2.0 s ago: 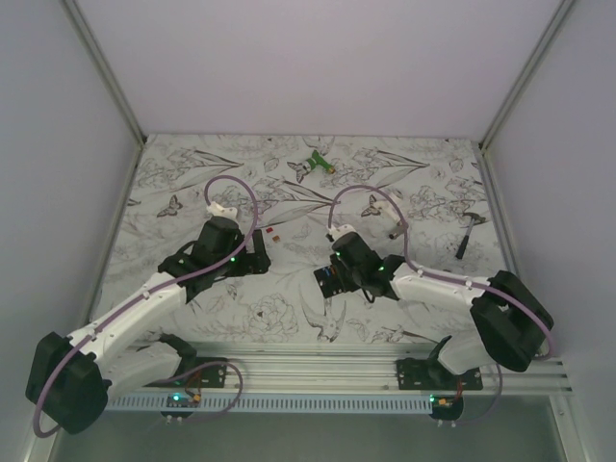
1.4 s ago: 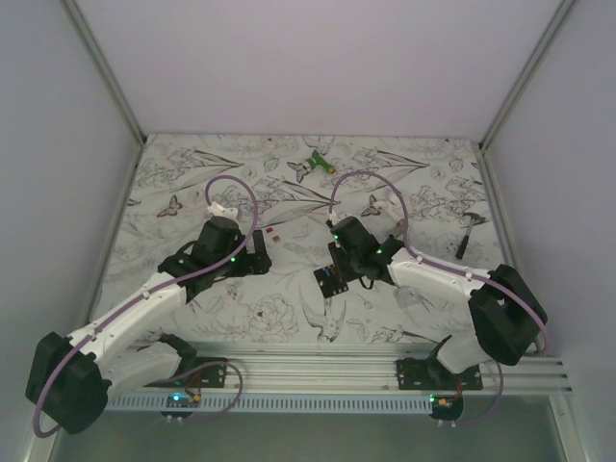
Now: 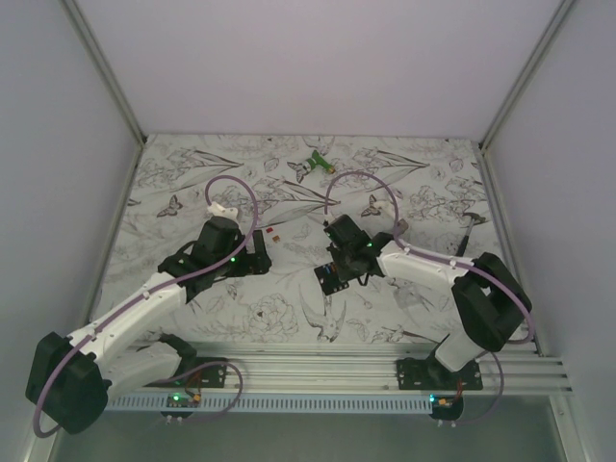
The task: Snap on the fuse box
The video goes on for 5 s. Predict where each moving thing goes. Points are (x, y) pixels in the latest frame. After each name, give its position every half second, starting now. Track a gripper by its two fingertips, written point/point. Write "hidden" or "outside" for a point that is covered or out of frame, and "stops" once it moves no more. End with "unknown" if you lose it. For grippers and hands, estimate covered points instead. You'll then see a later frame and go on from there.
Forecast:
robot's left gripper: (237, 264)/(269, 261) (237, 264)/(269, 261) (237, 264)/(269, 262) (236, 264)/(268, 261) (237, 264)/(269, 261) (237, 265)/(269, 261) (247, 255)/(279, 249) (264, 235)/(287, 233) (267, 237)/(283, 234) (269, 239)/(281, 236) (270, 239)/(279, 237)
robot's right gripper: (343, 275)/(343, 275) (342, 274)/(342, 274) (340, 270)/(340, 270) (337, 267)/(337, 267) (332, 262)/(332, 262) (333, 275)/(337, 273) (335, 257)/(354, 252) (354, 261)/(384, 253) stops

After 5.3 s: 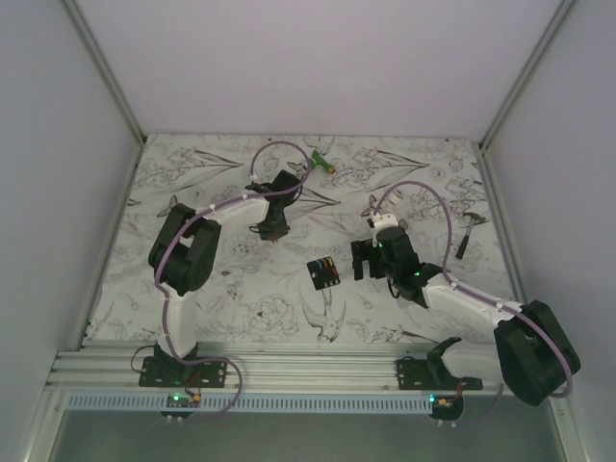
small orange fuse: (275, 239) (274, 239) (273, 239) (273, 250) (275, 270) (276, 280) (277, 283) stops
robot's left gripper: (270, 239)/(278, 237) (270, 239)/(278, 237) (269, 239)/(276, 237) (270, 243)/(276, 241) (274, 260)/(280, 259) (273, 280)/(280, 280) (274, 282)/(282, 282) stops
robot's right gripper: (354, 264)/(384, 256) (354, 266)/(383, 258) (353, 267)/(382, 259) (348, 265)/(377, 256) (344, 265)/(372, 257) (344, 268)/(372, 261) stops

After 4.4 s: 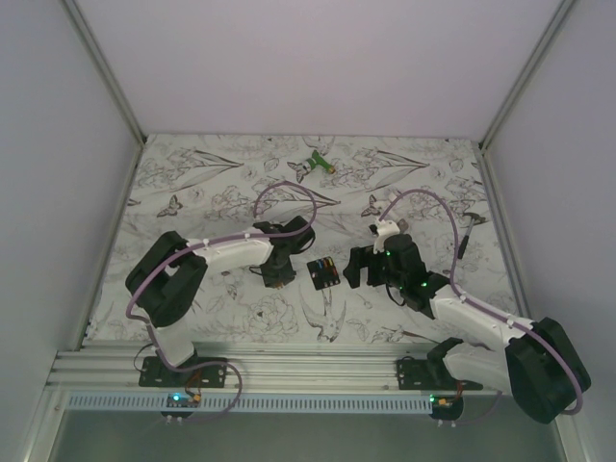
small orange fuse: (280, 284) (279, 284) (278, 284) (286, 277) (292, 270) (298, 270) hidden hidden (306, 273) (312, 278) (318, 284)
robot's left gripper: (274, 285)/(283, 283) (274, 285)/(282, 283) (275, 285)/(281, 284) (282, 273)/(288, 270) (290, 267)/(295, 264) (293, 269)/(299, 267) (295, 270)/(301, 267) (292, 268)/(303, 264) (275, 252)/(294, 258) (300, 264)/(309, 277) (311, 275)/(316, 283)
robot's right gripper: (345, 272)/(372, 264) (344, 272)/(371, 264) (340, 274)/(366, 266) (314, 279)/(336, 267) (298, 282)/(313, 270) (293, 280)/(304, 271) (296, 273)/(301, 269) (297, 270)/(297, 270) (309, 267)/(309, 267) (318, 279)/(318, 279) (318, 287)/(318, 287)

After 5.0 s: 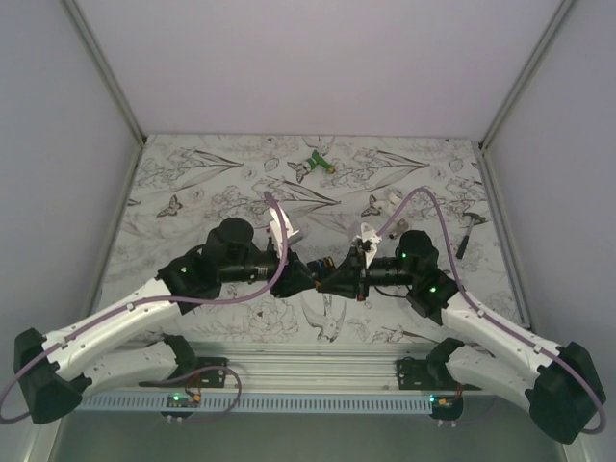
small orange fuse: (318, 284) (318, 286) (318, 283) hidden hidden hidden hidden hidden (316, 271) stops
robot's left gripper: (310, 273)/(315, 283) (315, 281)/(317, 287) (316, 285)/(317, 286) (301, 269)/(302, 270) (299, 263)/(300, 264) (301, 264)/(302, 264) (298, 267)/(300, 267) (308, 267)/(309, 268) (313, 270)/(314, 271) stops
robot's right gripper: (318, 287)/(318, 287) (317, 289)/(317, 289) (317, 290)/(317, 288) (333, 268)/(336, 265) (346, 264)/(349, 263) (340, 273)/(343, 272) (325, 277)/(327, 276) (350, 258)/(358, 255) (375, 253)/(407, 253) (387, 248)/(419, 252) (386, 250)/(419, 254)

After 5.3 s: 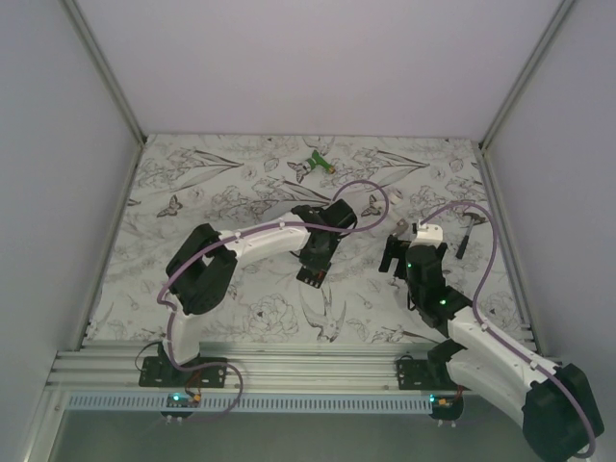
black fuse box: (314, 271) (314, 271) (314, 271) (316, 270) (314, 271) (306, 278) (301, 282) stops
small orange fuse: (316, 272) (316, 272) (316, 272) (317, 271) (316, 272) (308, 279) (304, 283) hidden hidden hidden hidden
robot's left gripper: (316, 272)/(317, 272) (315, 271)/(316, 272) (315, 272)/(316, 273) (316, 272)/(317, 272) (318, 270)/(320, 270) (302, 284)/(303, 284) (301, 285)/(302, 286) (301, 288)/(302, 288) (300, 286)/(304, 288) (290, 269)/(307, 275) (265, 240)/(283, 242)
robot's right gripper: (386, 251)/(419, 254) (385, 252)/(418, 255) (384, 253)/(417, 255) (383, 254)/(416, 257) (381, 256)/(413, 258) (379, 258)/(411, 259) stops

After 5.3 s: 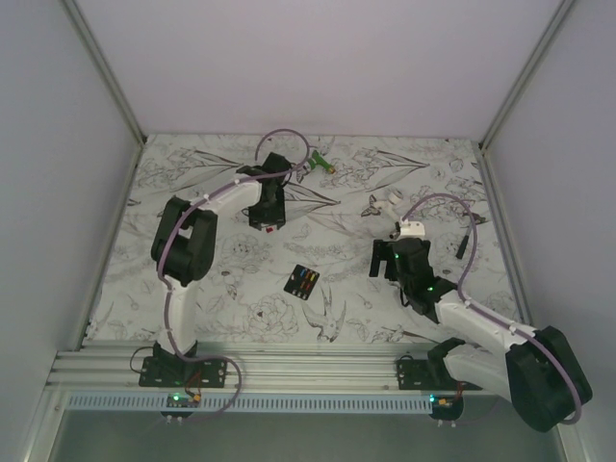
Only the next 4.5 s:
small red fuse: (269, 230) (269, 230) (269, 230) (269, 230) (269, 230) (270, 229) (269, 239) (277, 247) (294, 245) (305, 242)
robot's left gripper: (263, 229)/(278, 229) (266, 229)/(275, 228) (265, 231)/(273, 230) (266, 231)/(274, 230) (267, 231)/(277, 230) (268, 230)/(275, 229) (267, 241)/(273, 240) (273, 249)/(278, 245) (296, 243)/(301, 239) (302, 241)/(306, 237)
robot's right gripper: (373, 259)/(405, 259) (373, 260)/(404, 259) (373, 260)/(404, 260) (373, 260)/(404, 260) (373, 260)/(404, 260) (372, 260)/(403, 260) (367, 257)/(398, 255) (340, 256)/(367, 249) (315, 258)/(336, 248) (303, 248)/(318, 239)

